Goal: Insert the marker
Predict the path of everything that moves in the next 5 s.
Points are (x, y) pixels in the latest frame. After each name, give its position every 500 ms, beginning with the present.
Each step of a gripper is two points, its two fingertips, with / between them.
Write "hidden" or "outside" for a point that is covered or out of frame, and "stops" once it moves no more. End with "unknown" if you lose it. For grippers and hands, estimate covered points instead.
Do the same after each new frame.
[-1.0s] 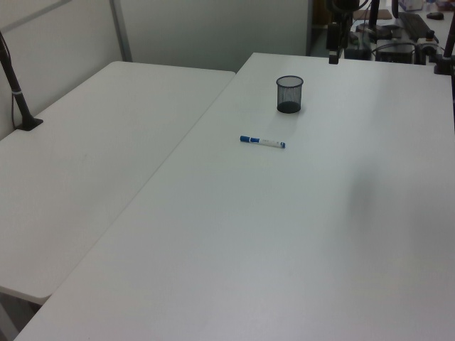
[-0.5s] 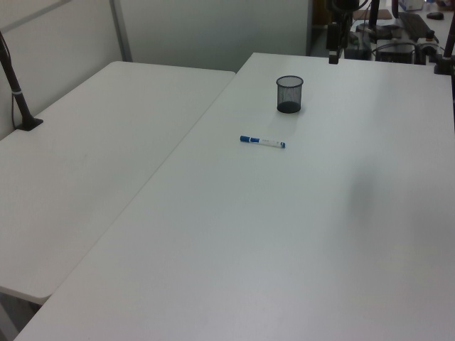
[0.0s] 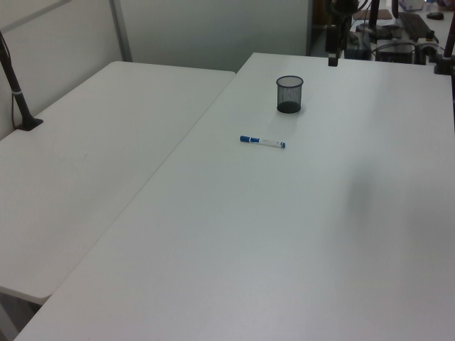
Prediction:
blue and white marker: (262, 142) (262, 142) (262, 142) (262, 142) (262, 142) (262, 142) (262, 142) (262, 142) (262, 142) (262, 132) (262, 99)
gripper: (341, 50)/(332, 66) (319, 61)/(309, 76) (298, 79)/(287, 94) (284, 93)/(272, 107) (276, 108)/(264, 122) (264, 117)/(252, 131) (256, 127)/(246, 138) (252, 137)/(247, 142) (250, 138)/(248, 141) (248, 132)/(246, 135) (248, 94)/(245, 97)

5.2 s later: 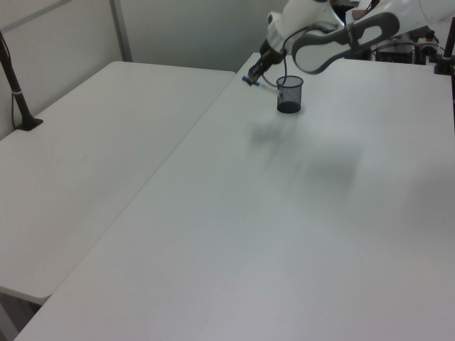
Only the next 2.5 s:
blue and white marker: (262, 87) (273, 58) (280, 67) (282, 77) (286, 87) (287, 90)
gripper: (252, 82)/(249, 84) (264, 52)/(261, 54) (272, 59)/(269, 61) (272, 63)/(268, 66) (266, 59)/(250, 68) (256, 72)/(242, 84)

